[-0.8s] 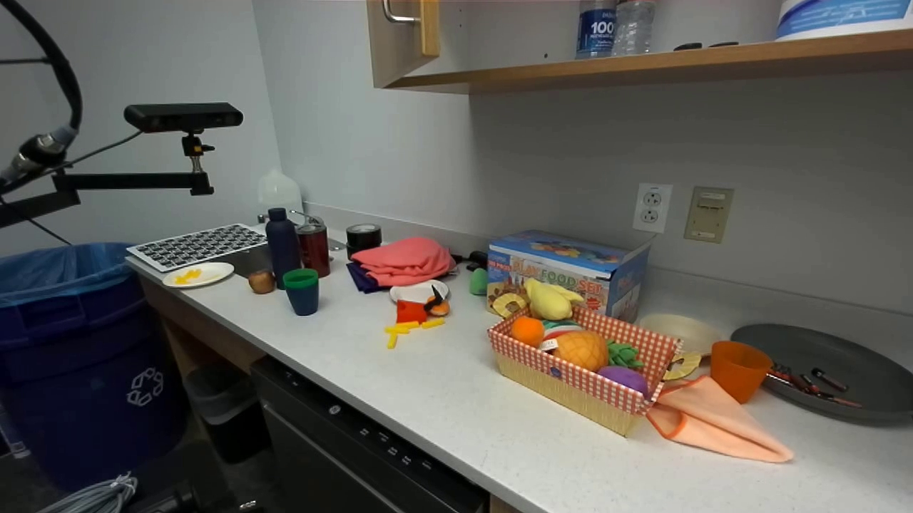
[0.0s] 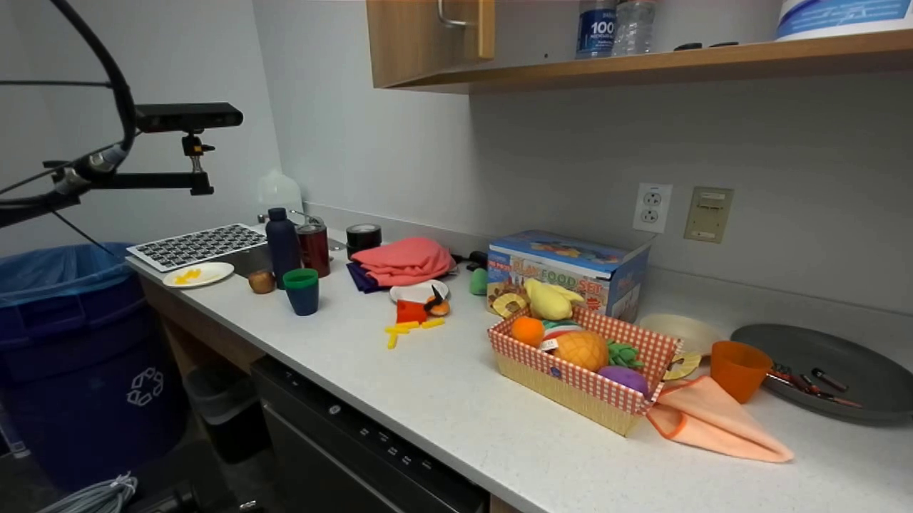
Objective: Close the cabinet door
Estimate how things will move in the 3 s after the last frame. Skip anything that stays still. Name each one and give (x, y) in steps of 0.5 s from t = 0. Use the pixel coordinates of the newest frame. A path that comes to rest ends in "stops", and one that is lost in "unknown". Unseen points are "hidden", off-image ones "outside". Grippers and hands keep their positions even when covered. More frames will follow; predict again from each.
wooden cabinet door: (427, 37) (474, 40) (481, 40) stops

